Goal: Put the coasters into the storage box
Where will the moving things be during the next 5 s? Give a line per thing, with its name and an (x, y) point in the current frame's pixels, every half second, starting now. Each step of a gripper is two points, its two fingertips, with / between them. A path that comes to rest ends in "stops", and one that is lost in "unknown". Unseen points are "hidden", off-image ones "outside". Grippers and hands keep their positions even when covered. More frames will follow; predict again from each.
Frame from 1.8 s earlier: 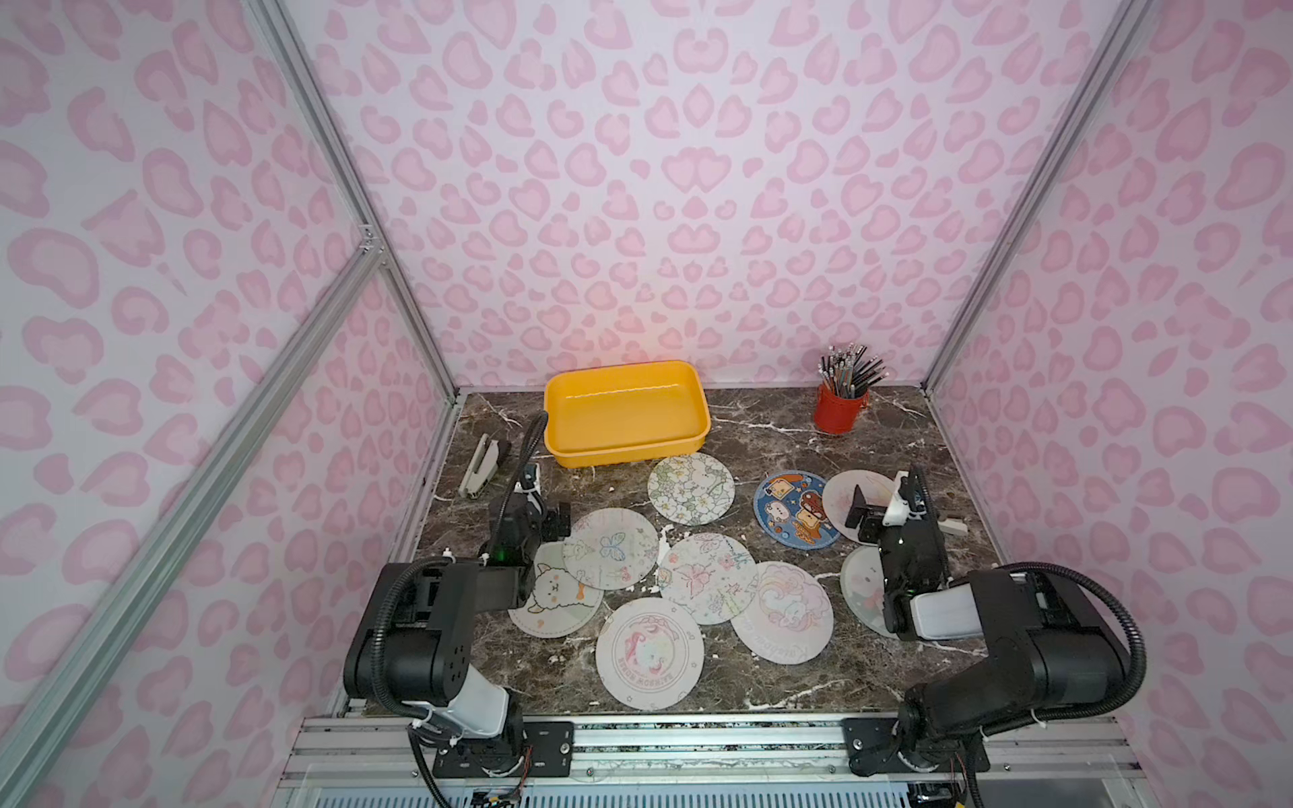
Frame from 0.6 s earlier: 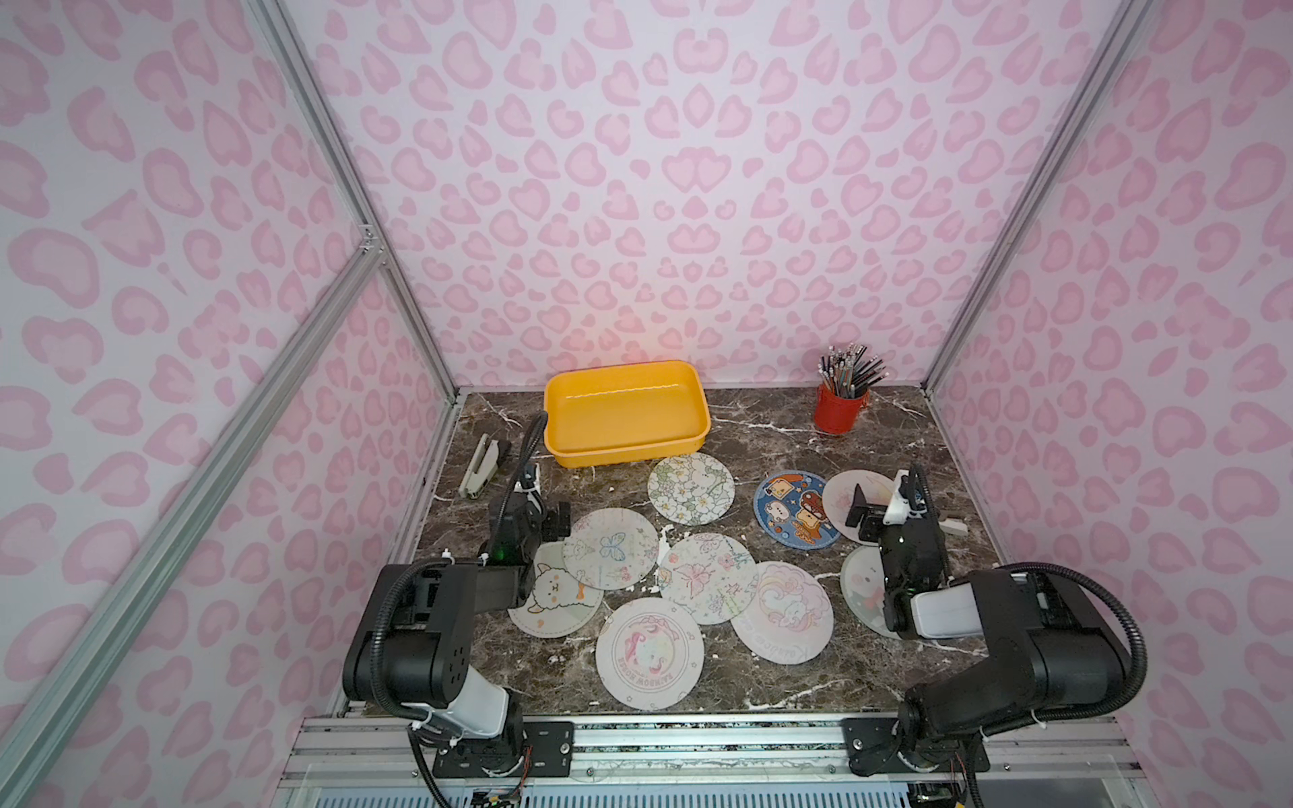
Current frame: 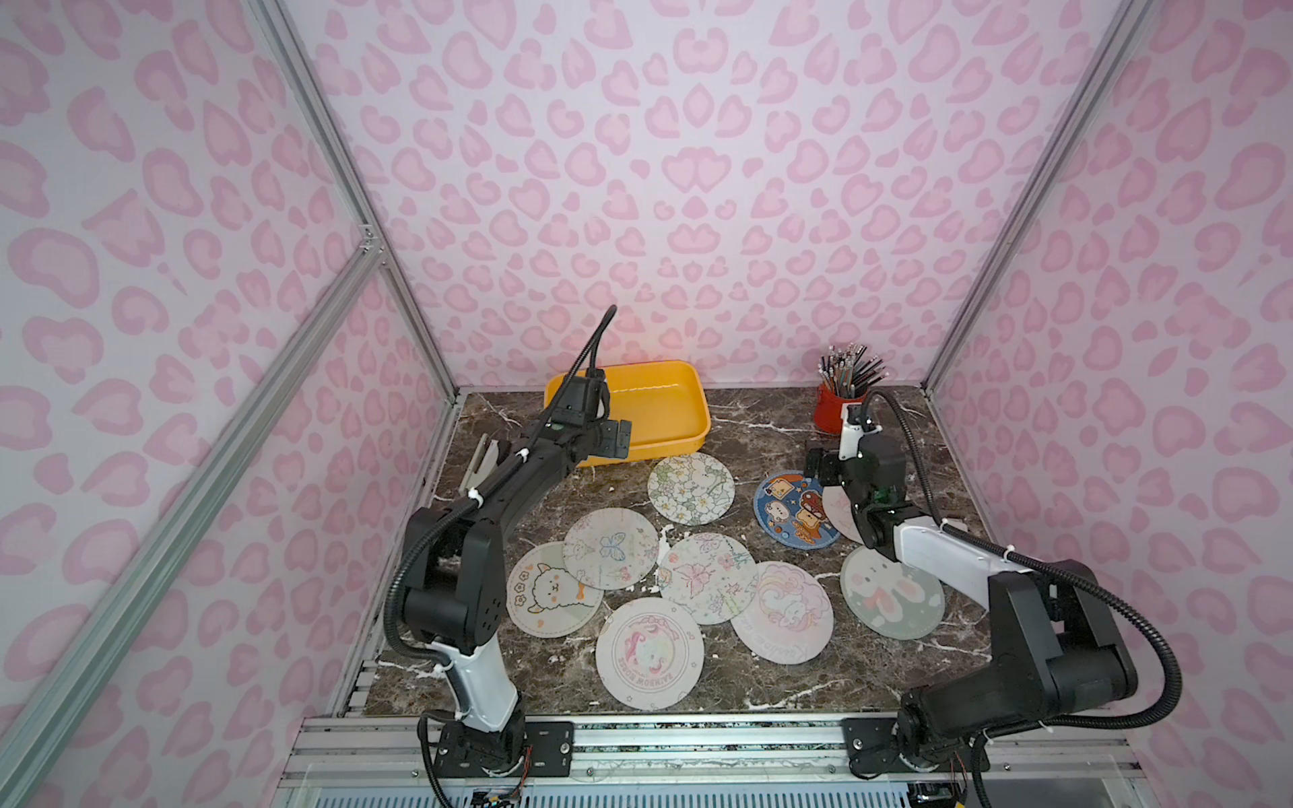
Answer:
robot's left gripper: (574, 428)/(622, 434) (642, 438)/(682, 443) (621, 443)/(661, 441) (580, 449)/(618, 440) (567, 464)/(605, 454) (562, 470)/(601, 460) (627, 470)/(665, 465) (642, 485)/(677, 482) (644, 494)/(676, 492) (650, 492)/(680, 489) (657, 490)/(686, 487)
robot's right gripper: (810, 440)/(860, 439) (791, 453)/(839, 451) (788, 456)/(836, 453) (787, 458)/(834, 456) (785, 460)/(832, 457) (780, 459)/(826, 456) (744, 456)/(785, 453) (719, 472)/(754, 470) (716, 484)/(746, 482) (713, 486)/(740, 484) (708, 485)/(731, 484)

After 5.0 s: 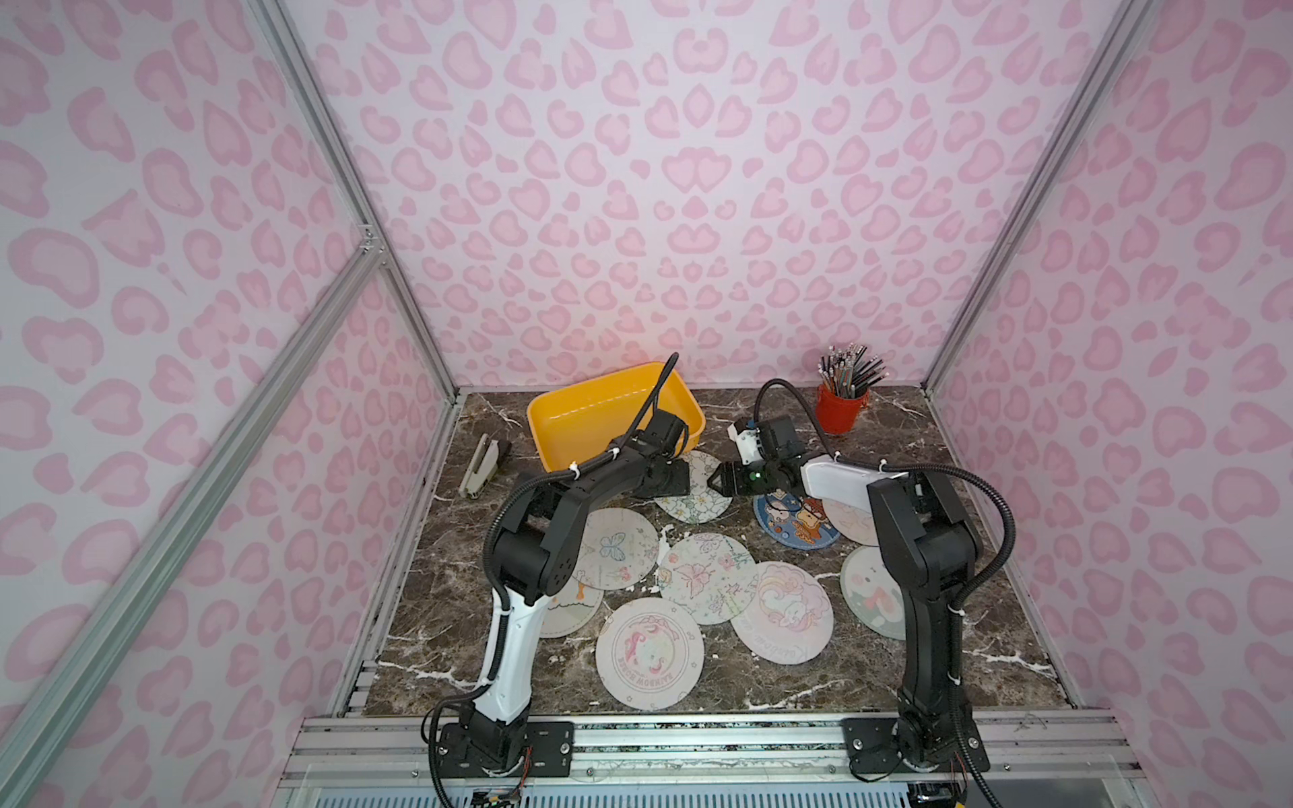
green floral coaster: (693, 487) (694, 486) (703, 474) (704, 434) (655, 404) (622, 420) (606, 435) stops
robot's left gripper: (657, 490)/(686, 487) (666, 492)/(678, 491) (687, 483)/(689, 482) (693, 434)/(695, 435) (646, 406)/(648, 406) (612, 420)/(614, 420) (570, 433)/(605, 431) (583, 450)/(626, 446) (619, 531)/(661, 527) (640, 577)/(676, 575) (657, 579)/(687, 577)
robot's right gripper: (708, 485)/(731, 484) (710, 485)/(732, 484) (733, 485)/(757, 488) (736, 477)/(761, 479) (734, 483)/(759, 484) (730, 485)/(755, 486) (730, 487)/(756, 489) (734, 505)/(761, 506) (736, 552)/(764, 552) stops

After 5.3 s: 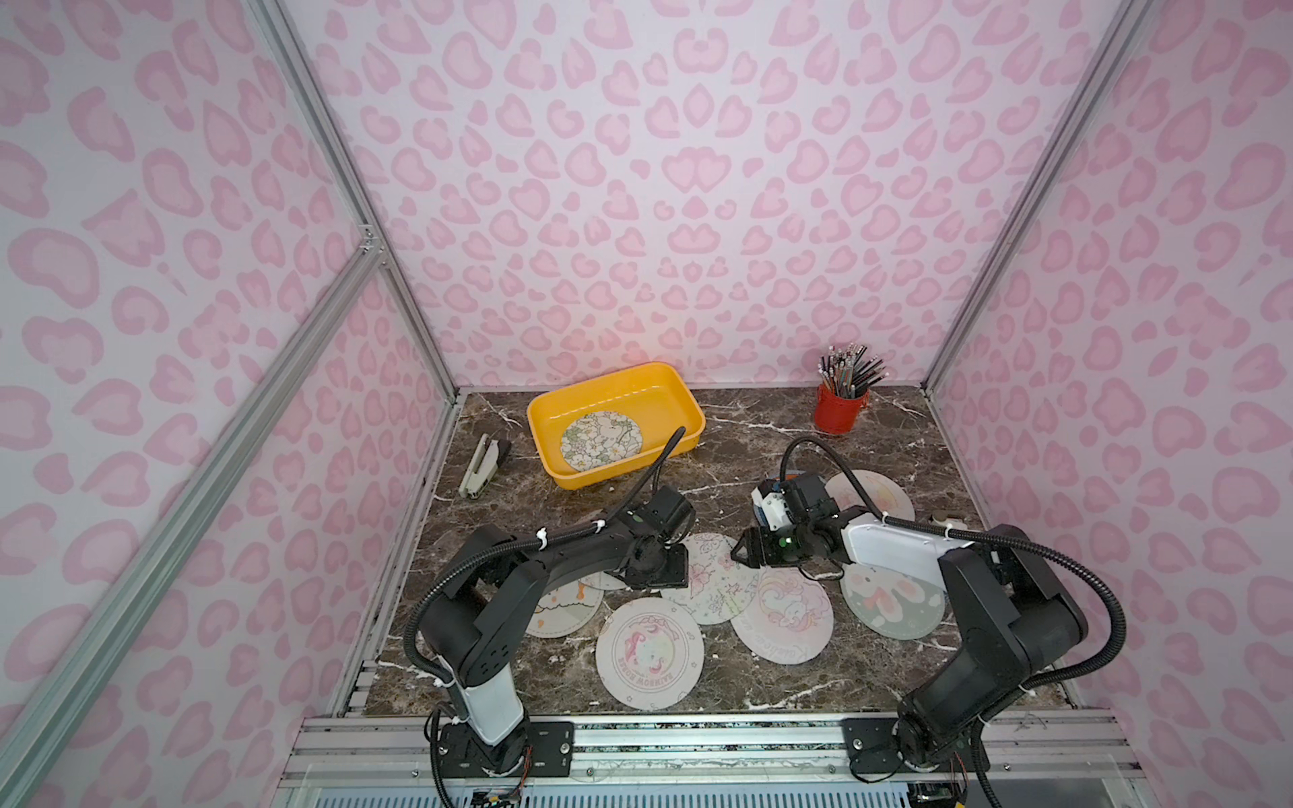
pastel floral coaster: (707, 578) (708, 573) (709, 559) (711, 544) (673, 493) (633, 439) (616, 417) (627, 422) stops
robot's left gripper: (657, 582)/(685, 581) (661, 582)/(688, 580) (665, 580)/(690, 578) (649, 565)/(684, 562) (606, 567)/(651, 558) (598, 569)/(644, 559) (595, 572)/(642, 562) (593, 572)/(639, 562) (593, 571)/(640, 560) (606, 559)/(654, 551) (631, 549)/(678, 545)
robot's right gripper: (732, 556)/(759, 556) (729, 561)/(751, 561) (736, 563)/(746, 563) (731, 530)/(732, 530) (698, 451)/(699, 451) (640, 411)/(641, 411) (620, 403)/(621, 403) (643, 404)/(653, 406) (652, 392)/(680, 395) (709, 428)/(744, 434) (825, 480)/(864, 499)

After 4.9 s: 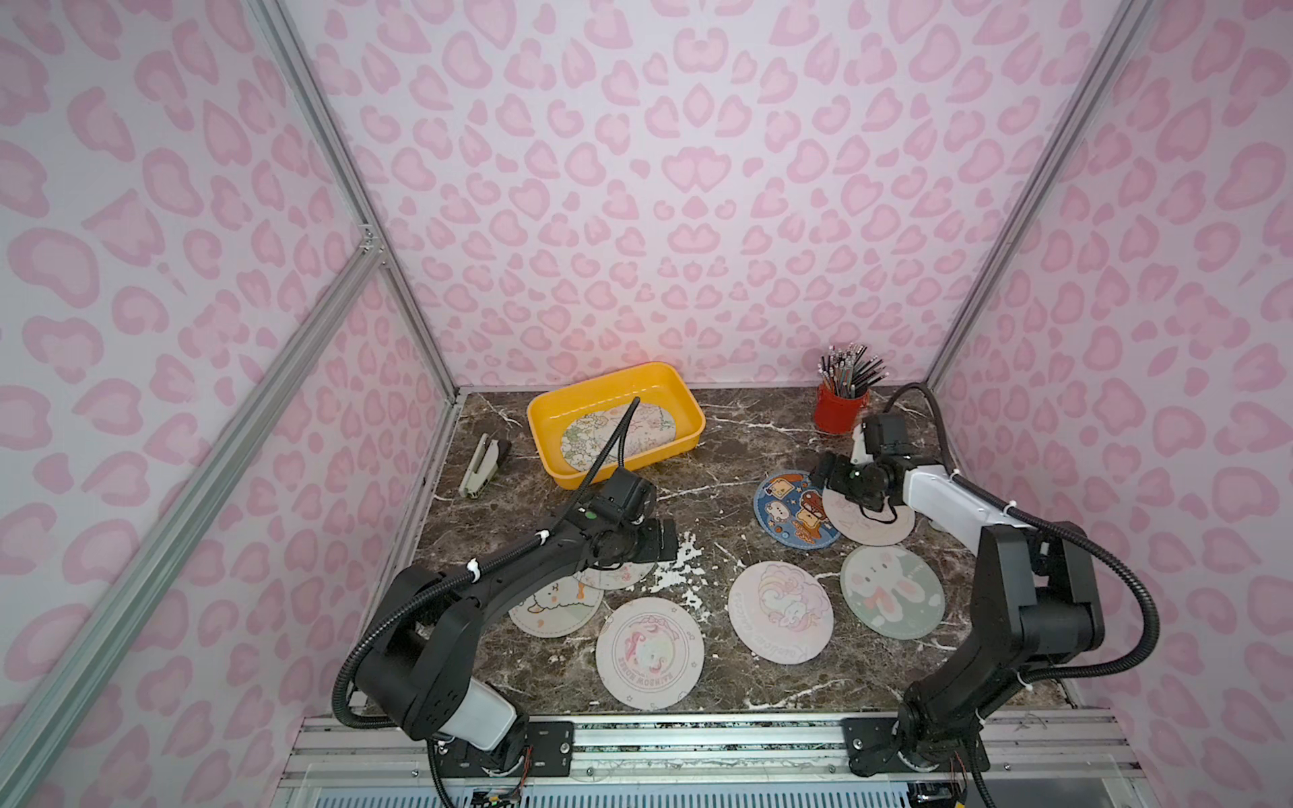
pale beige-pink coaster: (867, 507) (867, 507) (867, 507) (865, 505) (850, 497) (840, 493) (838, 499) (768, 467) (687, 435) (612, 408) (630, 416)
robot's left gripper: (629, 550)/(676, 545) (637, 548)/(684, 544) (638, 552)/(685, 548) (642, 551)/(688, 547) (641, 553)/(687, 549) (639, 555)/(686, 551) (634, 553)/(681, 548) (614, 558)/(661, 550) (604, 563)/(651, 554) stops
robot's right gripper: (810, 476)/(849, 492) (908, 508)/(940, 537) (905, 524)/(930, 550) (892, 517)/(913, 538) (882, 513)/(893, 524) (869, 512)/(870, 513) (866, 500)/(867, 501) (786, 455)/(787, 456) (688, 404)/(689, 404) (627, 395)/(627, 396) (645, 406)/(646, 406)

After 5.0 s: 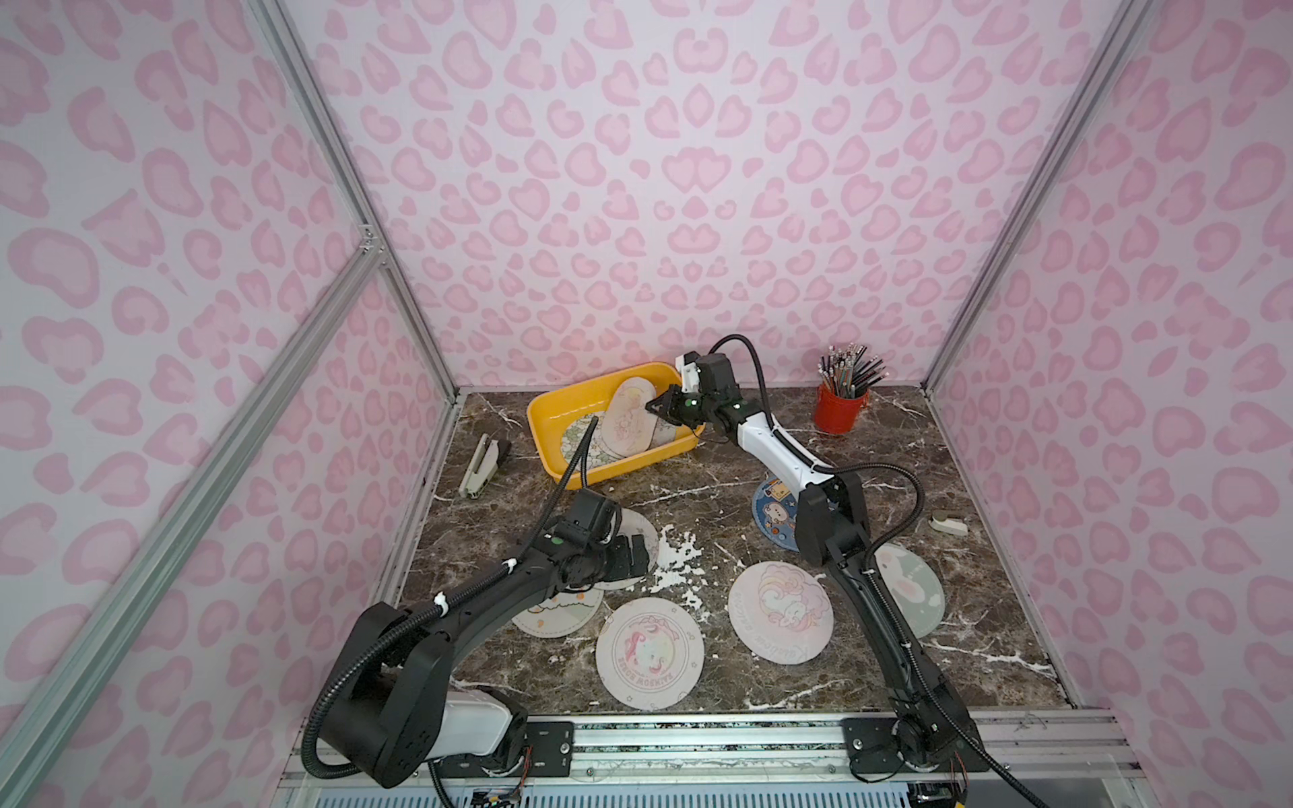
blue cartoon coaster: (798, 511) (798, 511) (798, 511) (798, 511) (798, 511) (766, 515) (734, 519) (721, 521) (720, 521) (720, 521) (706, 493)
robot's left gripper: (600, 568)/(647, 559) (602, 564)/(649, 555) (612, 550)/(659, 543) (633, 547)/(680, 542) (639, 546)/(686, 542) (652, 539)/(698, 536) (658, 537)/(702, 535) (666, 535)/(702, 533) (679, 526)/(709, 523) (690, 528)/(700, 526) (695, 512)/(697, 511)
robot's right gripper: (645, 406)/(646, 406) (654, 394)/(677, 401) (705, 418)/(733, 425) (800, 485)/(834, 497) (813, 493)/(848, 505) (773, 497)/(805, 506) (739, 504)/(769, 512) (752, 516)/(775, 522) (749, 519)/(764, 523) (748, 518)/(763, 522) (755, 516)/(775, 523)

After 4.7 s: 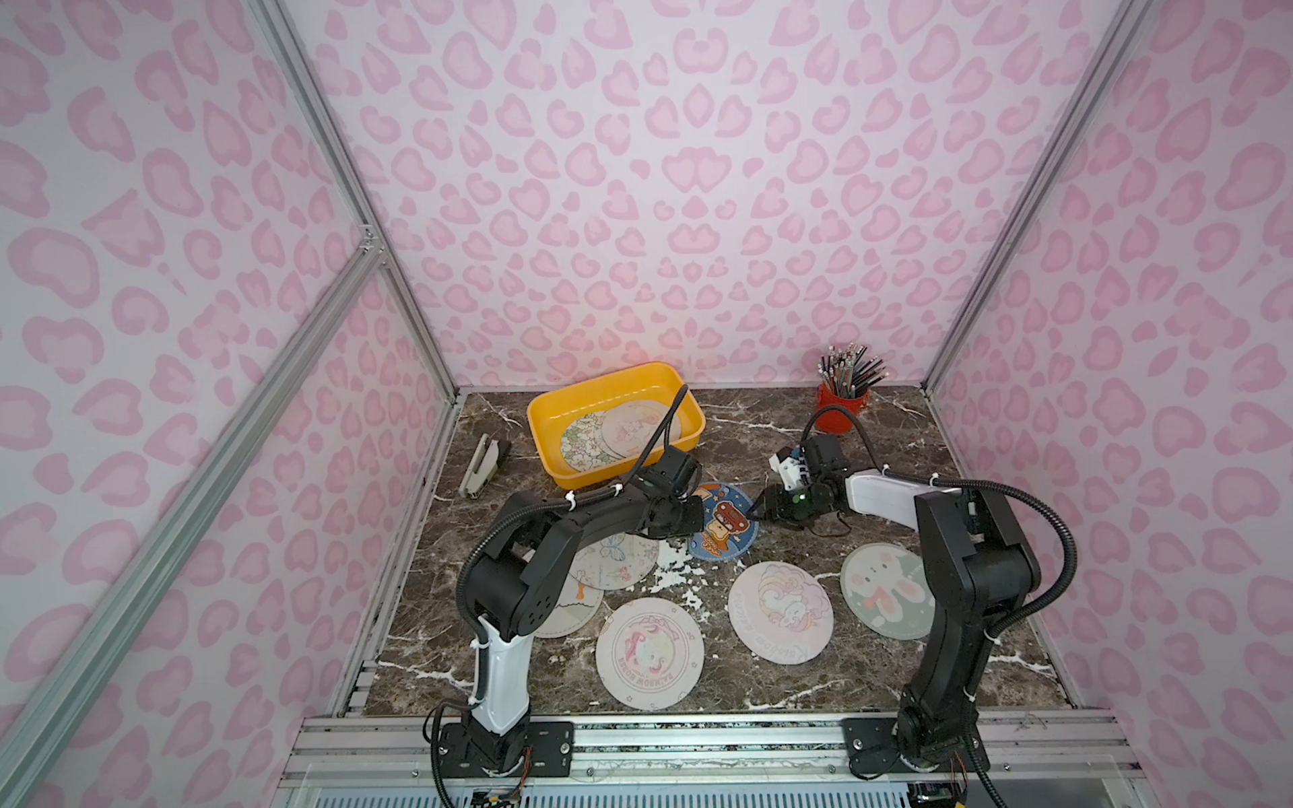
blue cartoon coaster: (719, 521) (697, 474) (675, 428) (637, 422) (611, 433) (602, 439) stops
light pink patterned coaster: (780, 612) (780, 612) (780, 612) (780, 612) (780, 612) (780, 612) (780, 612) (773, 609) (744, 594) (729, 586) (728, 585)
robot's left gripper: (693, 527)/(695, 527) (695, 486)/(698, 486) (662, 431)/(664, 431) (621, 424)/(623, 424) (578, 437)/(605, 432) (576, 443)/(616, 436) (616, 481)/(658, 476) (645, 522)/(689, 523) (661, 549)/(702, 554) (668, 573)/(700, 579) (675, 580)/(697, 584)
robot's right gripper: (749, 517)/(765, 522) (755, 515)/(776, 523) (756, 516)/(778, 525) (757, 517)/(780, 526) (763, 517)/(787, 526) (778, 529)/(809, 541) (796, 570)/(835, 588) (785, 613)/(826, 636) (757, 585)/(793, 609) (759, 572)/(793, 588) (753, 580)/(780, 589)

